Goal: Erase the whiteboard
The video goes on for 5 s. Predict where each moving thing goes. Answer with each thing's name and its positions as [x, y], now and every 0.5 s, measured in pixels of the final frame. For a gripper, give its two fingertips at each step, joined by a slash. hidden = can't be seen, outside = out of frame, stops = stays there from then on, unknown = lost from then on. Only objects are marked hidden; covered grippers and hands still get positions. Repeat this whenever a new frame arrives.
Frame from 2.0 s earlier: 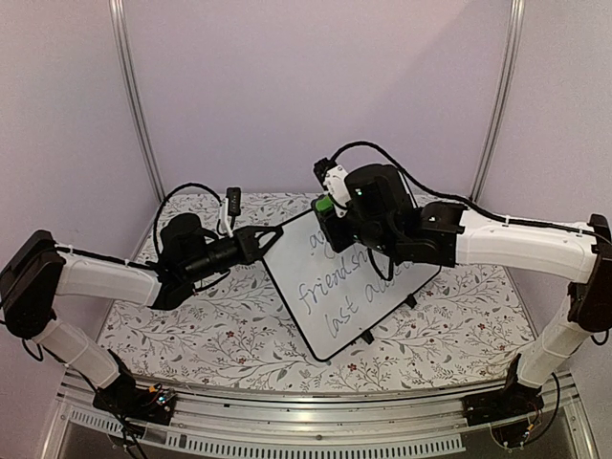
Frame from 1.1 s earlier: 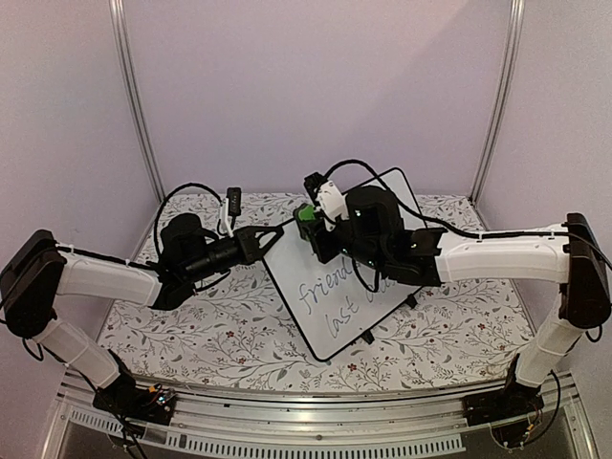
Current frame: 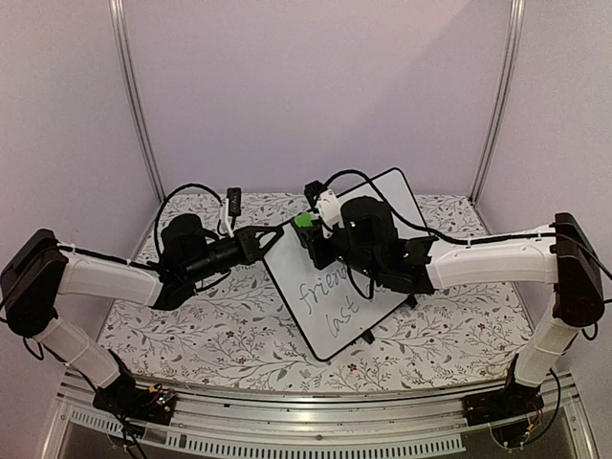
green eraser: [305, 231] [307, 239] [311, 251] [310, 249] [307, 240] [319, 262] [324, 270] [324, 264] [327, 266] [330, 257] [354, 272]
robot's right gripper: [299, 231]/[310, 225] [302, 239]/[313, 234] [306, 252]/[316, 247] [306, 251]/[316, 245] [301, 241]/[312, 234] [316, 266]/[325, 260] [321, 268]/[330, 261] [318, 259]/[327, 252] [323, 269]/[332, 261] [322, 250]/[331, 242] [351, 249]/[361, 242]

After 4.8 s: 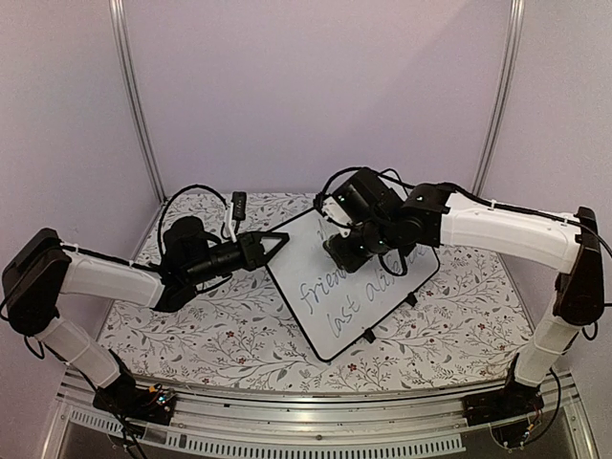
green eraser: [338, 252] [387, 309] [390, 353] [389, 355] [389, 355] [392, 353] [396, 350] [408, 339] [416, 333] stops
robot's right gripper: [335, 253]/[345, 246] [380, 306]/[391, 300] [394, 348]/[414, 338] [388, 353]/[409, 340] [380, 361]/[408, 338] [360, 360]/[383, 331] [378, 361]/[405, 332] [398, 347]/[429, 321] [403, 332]/[438, 311] [398, 318]/[434, 306] [394, 314]/[428, 308]

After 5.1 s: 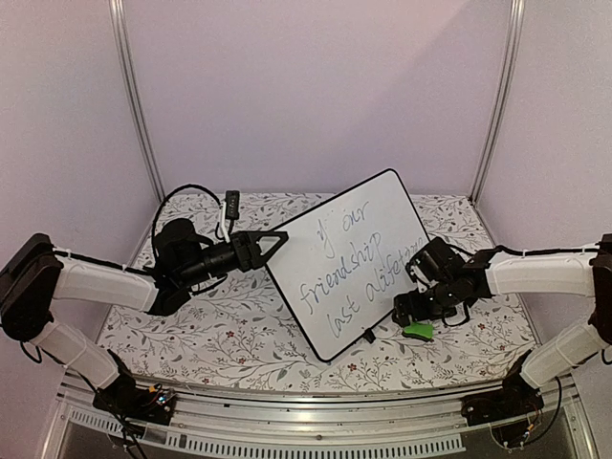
green eraser: [418, 331] [415, 332] [412, 333] [411, 333] [409, 333] [408, 330] [407, 325] [408, 284] [399, 247] [371, 225] [349, 222]
robot's right gripper: [394, 317]/[428, 311] [395, 331]/[424, 327] [395, 335]/[420, 331] [398, 333]/[424, 327] [399, 332]/[421, 324] [402, 333]/[417, 326] [402, 330]/[412, 326] [403, 287]/[413, 284] [403, 244]/[413, 241] [374, 221]/[384, 218] [348, 217]/[357, 213]

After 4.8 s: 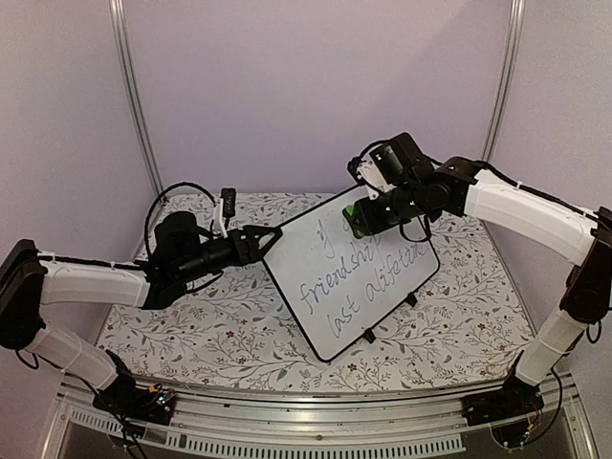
green eraser: [355, 221] [336, 223] [327, 233] [324, 243] [319, 250] [327, 260] [330, 245] [332, 238] [330, 243] [327, 240] [327, 239]
robot's right gripper: [353, 223]/[362, 219] [337, 219]/[346, 216] [324, 236]/[333, 231] [324, 260]/[333, 254] [322, 263]/[331, 257] [325, 262]/[334, 256] [335, 256]/[344, 251] [330, 237]/[338, 232] [335, 256]/[344, 251] [322, 236]/[331, 231] [332, 251]/[341, 246]

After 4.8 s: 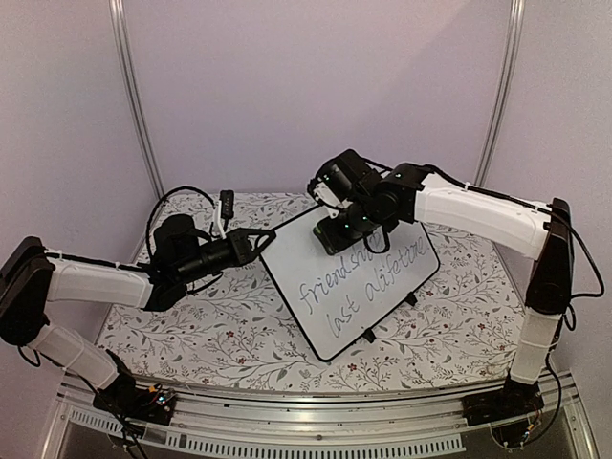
green eraser: [326, 238] [330, 241] [333, 243] [342, 263] [346, 247] [346, 233] [348, 241] [352, 227] [355, 234] [355, 231] [355, 227]
robot's right gripper: [326, 241]/[335, 236] [332, 247]/[341, 242] [329, 238]/[338, 233] [345, 274]/[354, 269] [344, 242]/[353, 238] [342, 234]/[351, 229] [345, 250]/[353, 245] [352, 223]/[360, 219] [357, 244]/[365, 240] [355, 234]/[364, 230] [353, 225]/[361, 221]

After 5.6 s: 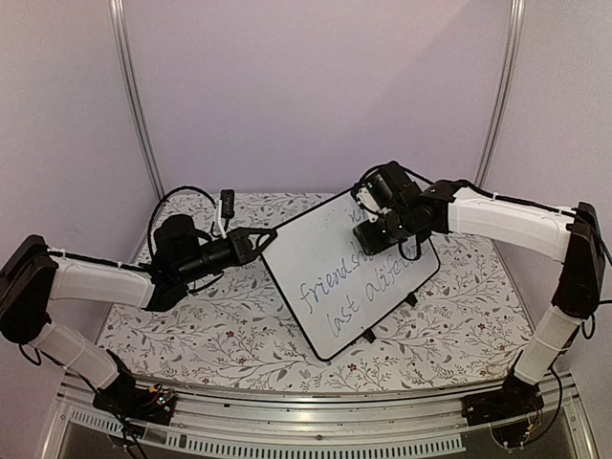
green eraser: [364, 239] [358, 221] [364, 234] [362, 226] [361, 220] [362, 223] stops
robot's right gripper: [364, 240]/[372, 236] [356, 222]/[365, 219] [363, 236]/[372, 232] [361, 228]/[369, 224] [360, 222]/[368, 218] [362, 221]/[370, 217] [365, 227]/[373, 223] [365, 227]/[373, 223] [364, 224]/[372, 220] [363, 225]/[371, 221] [363, 230]/[371, 227]

